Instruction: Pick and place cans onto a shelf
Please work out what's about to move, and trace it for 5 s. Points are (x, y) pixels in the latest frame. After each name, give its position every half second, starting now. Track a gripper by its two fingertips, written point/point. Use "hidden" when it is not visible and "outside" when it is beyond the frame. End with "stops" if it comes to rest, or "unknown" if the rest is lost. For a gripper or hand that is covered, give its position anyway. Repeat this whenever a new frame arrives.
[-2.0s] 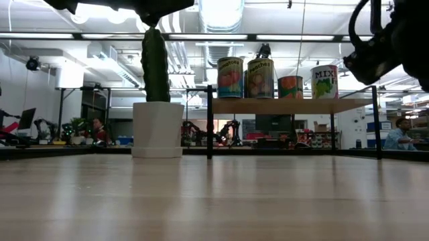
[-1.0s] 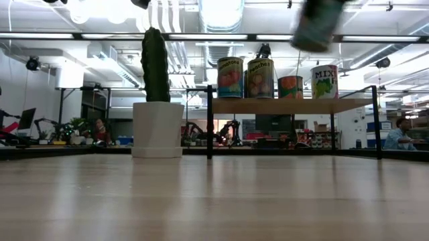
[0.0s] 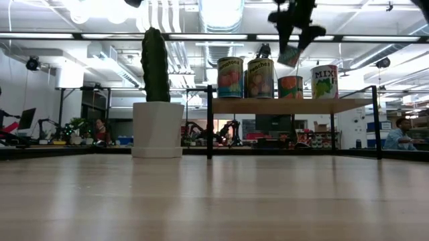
small green can: (290, 56) hidden hidden hidden hidden hidden hidden hidden hidden hidden (284, 92)
robot's right gripper: (283, 48)/(296, 52) (276, 78)/(289, 81) (277, 83)/(290, 86) (280, 88)/(294, 91) (287, 80)/(300, 80) (301, 89)/(306, 88) (297, 94)/(297, 94) (293, 93)/(294, 93) (293, 78)/(293, 78) (283, 70)/(284, 71) (280, 81)/(281, 81)

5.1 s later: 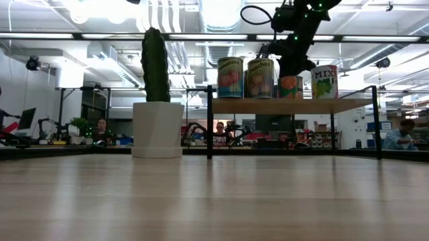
robot's left gripper: outside outside outside outside outside (118, 1)/(118, 1) outside outside (86, 9)/(86, 9) (94, 30)/(94, 30) (100, 37)/(100, 37)
robot's right gripper: (281, 82)/(282, 82) (282, 85)/(283, 85) (282, 84)/(283, 84) (280, 72)/(281, 72) (284, 26)/(284, 27) (315, 6)/(314, 6) (337, 1)/(335, 2) (360, 10)/(357, 11) (369, 24)/(366, 24) (368, 44)/(365, 44) (351, 60)/(349, 61)

